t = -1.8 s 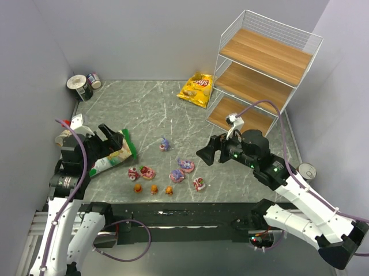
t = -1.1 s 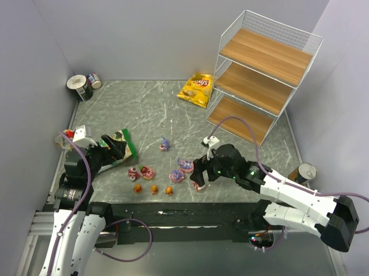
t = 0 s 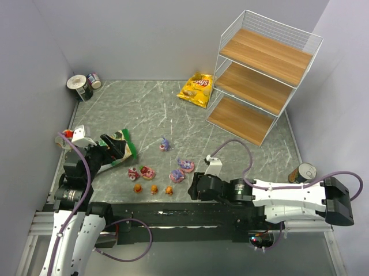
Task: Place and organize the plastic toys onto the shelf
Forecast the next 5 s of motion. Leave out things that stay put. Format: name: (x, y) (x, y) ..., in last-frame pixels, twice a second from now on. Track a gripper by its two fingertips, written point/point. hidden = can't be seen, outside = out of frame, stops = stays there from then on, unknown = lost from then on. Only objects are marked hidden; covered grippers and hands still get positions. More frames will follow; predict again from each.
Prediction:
robot's right gripper: (189, 190)/(200, 190) (190, 190)/(196, 190) (194, 190)/(199, 190) (197, 186)/(209, 187) (194, 187)/(211, 185) (195, 184)/(211, 180) (196, 183)/(208, 180) (199, 170)/(211, 168) (214, 136)/(228, 137) (232, 110)/(246, 113) (252, 77)/(268, 82)

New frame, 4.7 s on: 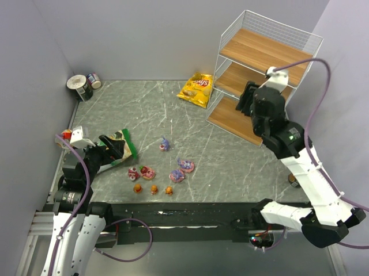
robot's right gripper: (243, 95)/(258, 99) (256, 67)/(272, 72) (268, 69)/(284, 74) (273, 72)/(289, 78) (279, 70)/(294, 77) (282, 71)/(297, 77) (279, 69)/(298, 78) (278, 70)/(298, 80) (275, 78)/(297, 88) (213, 131)/(232, 127) (180, 182)/(194, 169)

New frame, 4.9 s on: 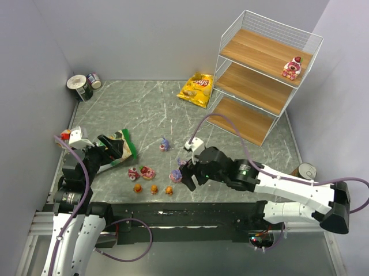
pink strawberry tart toy: (148, 172) (148, 172) (148, 172) (148, 172) (148, 172) (148, 172) (148, 171) (156, 158) (183, 119) (228, 78) hidden
robot's right gripper: (181, 180)/(195, 167) (157, 186)/(168, 170) (146, 181)/(156, 166) (146, 183)/(154, 169) (146, 177)/(153, 166) (146, 176)/(151, 166) (147, 172)/(151, 166) (156, 160)/(161, 154) (179, 124)/(187, 119) (236, 72)/(247, 71) (255, 55)/(266, 57)

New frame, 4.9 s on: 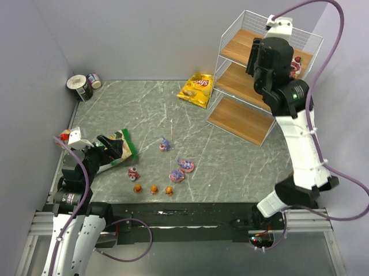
robot's left gripper: (103, 146)/(121, 139) (104, 146)/(121, 139) (104, 146)/(121, 139) (104, 146)/(121, 139) (104, 146)/(121, 139) (104, 146)/(121, 139) (104, 146)/(121, 139) (103, 146)/(120, 139) (91, 150)/(108, 140) (81, 155)/(96, 142) (80, 155)/(95, 142)
robot's right gripper: (255, 57)/(267, 59) (259, 58)/(270, 61) (261, 58)/(271, 62) (263, 58)/(273, 62) (264, 57)/(274, 61) (258, 55)/(275, 61) (256, 65)/(277, 72) (182, 135)/(198, 124) (140, 169)/(159, 160) (122, 169)/(140, 164) (125, 173)/(141, 170)

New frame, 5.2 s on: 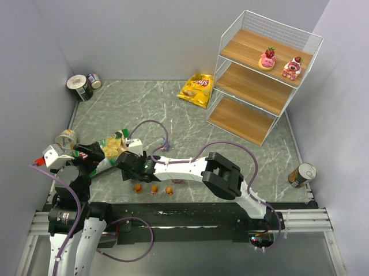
small red and white cake toy: hidden hidden hidden (178, 155) (201, 164) (202, 164) (203, 164) (204, 164) hidden hidden hidden
robot's left gripper: (80, 155)/(95, 142) (80, 155)/(95, 142) (81, 155)/(96, 142) (88, 151)/(104, 140) (96, 148)/(112, 139) stops
robot's right gripper: (126, 173)/(139, 170) (131, 170)/(133, 169) (149, 160)/(155, 158) (190, 148)/(195, 147) (199, 160)/(205, 158) (200, 160)/(205, 158) (198, 160)/(210, 156) (200, 159)/(218, 157) (199, 161)/(216, 165) (198, 163)/(214, 166) (198, 160)/(212, 163)

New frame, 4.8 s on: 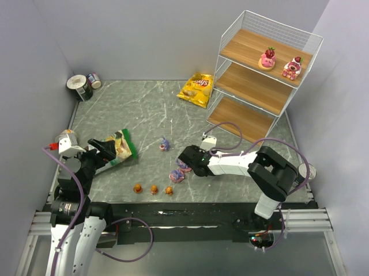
robot's right gripper: (196, 160)/(212, 164) (201, 159)/(211, 162) (202, 147)/(211, 148) (209, 102)/(221, 102) (228, 65)/(241, 65) (228, 50)/(240, 50) (226, 49)/(238, 48) (228, 48)/(240, 48) (232, 48)/(244, 49) (234, 48)/(245, 49) (232, 49)/(243, 51)

